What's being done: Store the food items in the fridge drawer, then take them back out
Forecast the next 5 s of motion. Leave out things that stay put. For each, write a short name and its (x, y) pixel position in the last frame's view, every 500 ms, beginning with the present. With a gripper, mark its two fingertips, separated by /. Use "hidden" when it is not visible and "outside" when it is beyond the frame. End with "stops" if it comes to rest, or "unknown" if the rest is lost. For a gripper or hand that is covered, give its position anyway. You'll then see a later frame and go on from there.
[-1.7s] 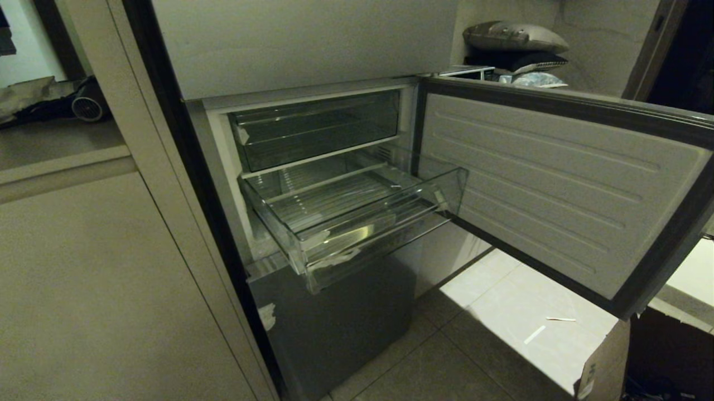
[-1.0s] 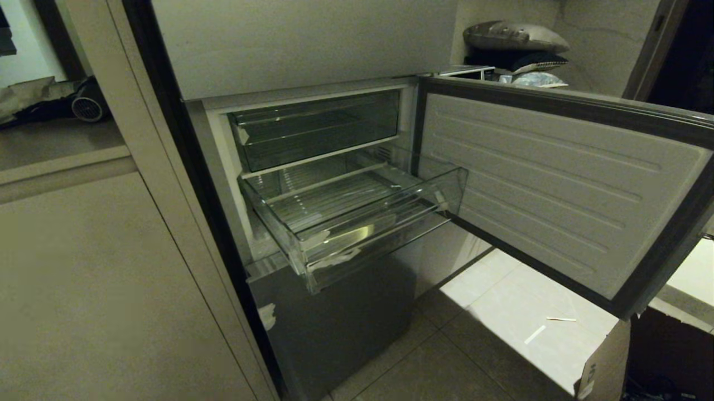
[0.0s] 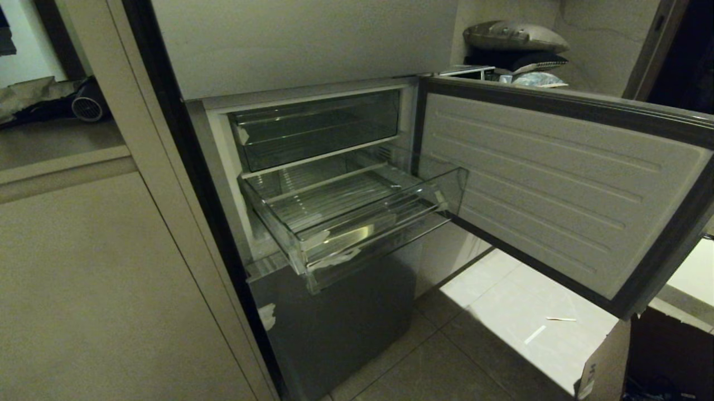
green bell pepper: hidden hidden hidden hidden hidden hidden (600, 20) (457, 83) (403, 137) (385, 184) (366, 197)
robot's right gripper: outside outside outside outside outside outside outside (422, 61)/(453, 60) (372, 118)/(400, 115) (361, 124)/(395, 119) (373, 111)/(405, 110)

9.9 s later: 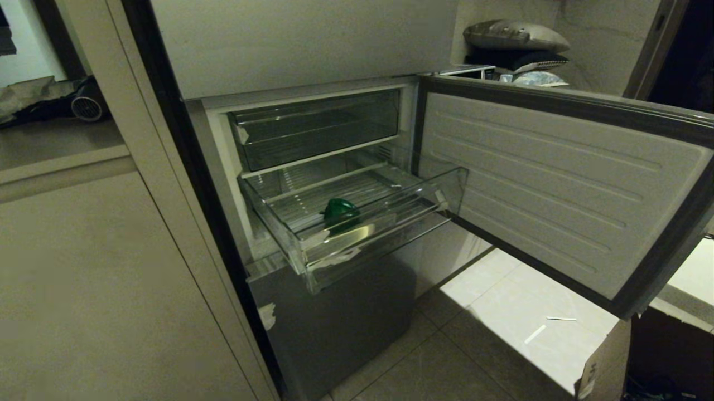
orange-brown potato: hidden hidden hidden hidden (568, 74) (495, 100) (426, 133) (410, 143) (396, 179) (372, 181) (365, 180)
robot's right gripper: outside outside outside outside (560, 12)/(597, 17) (454, 71)/(483, 74) (387, 109)/(412, 107) (376, 121)/(402, 117) (368, 124)/(401, 119) (386, 131)/(408, 130) (424, 158)/(425, 158)

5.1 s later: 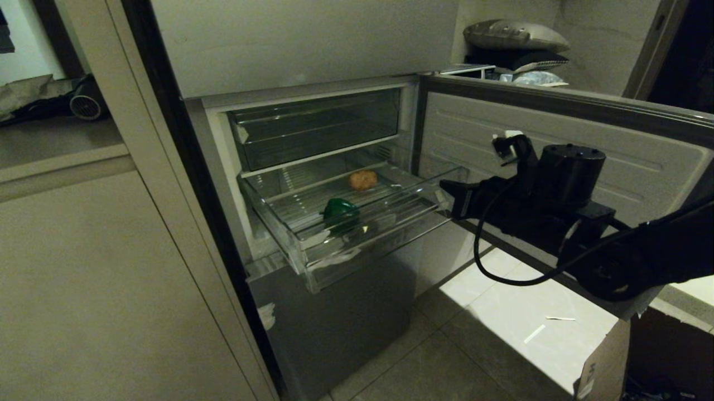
robot's right gripper: (431, 169)/(432, 169) (422, 195)/(423, 195) (407, 204)/(408, 204) (395, 193)/(396, 193) (381, 172)/(382, 172) (389, 179)/(389, 179) (445, 212)/(446, 212) (591, 298)/(592, 298) (693, 389)/(694, 388) outside (711, 399)/(711, 398)

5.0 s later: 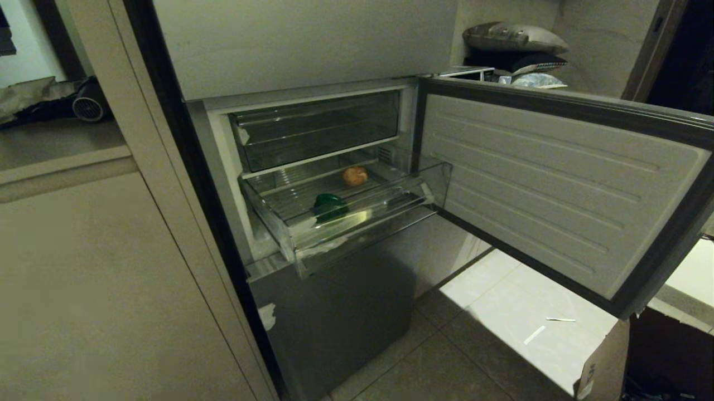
green bell pepper: (329, 208) (337, 208) (416, 207) (441, 210) (466, 213) (486, 215) (486, 215) (474, 201) (460, 185) stops
orange-brown potato: (355, 175) (362, 176) (442, 177) (468, 180) (495, 183) (517, 186) (517, 186) (504, 176) (489, 164) stops
clear plastic fridge drawer: (343, 206) (351, 207) (438, 206) (468, 209) (497, 212) (521, 215) (521, 215) (512, 204) (501, 190) stops
robot's right gripper: (711, 399)/(711, 398) outside outside (710, 397)/(711, 397) (663, 348)/(664, 348) (577, 266)/(579, 266) (527, 228)/(528, 228) (497, 199)/(498, 199) (478, 180)/(479, 180) (477, 171)/(478, 171) (519, 181)/(520, 181)

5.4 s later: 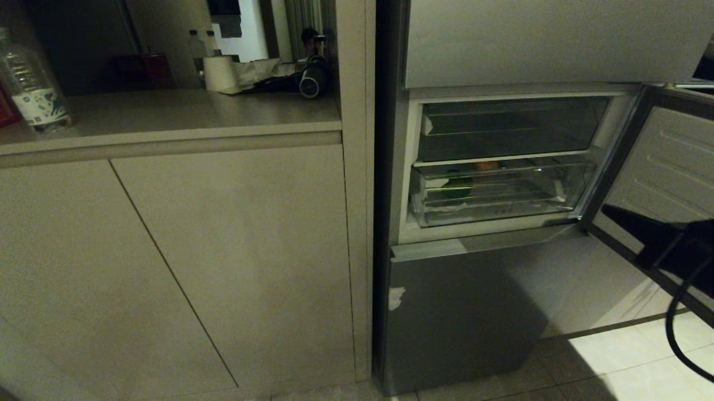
green bell pepper: (457, 184) (457, 184) (457, 184) (459, 186) (462, 192) (466, 198) (467, 200) (461, 195) stops
orange-brown potato: (486, 164) (486, 164) (486, 164) (488, 165) (493, 170) (497, 174) (498, 175) (491, 172) stops
clear plastic fridge drawer: (499, 188) (499, 188) (499, 188) (501, 191) (506, 198) (512, 206) (513, 208) (507, 203) stops
robot's right gripper: (598, 195)/(599, 195) (596, 209)/(597, 210) (554, 217)/(555, 216) (546, 230)/(546, 230) (537, 226)/(538, 226) (518, 212)/(519, 212) (504, 197)/(505, 197) (494, 189)/(495, 188) (497, 190)/(498, 190) (532, 215)/(532, 215) (612, 239)/(613, 239)

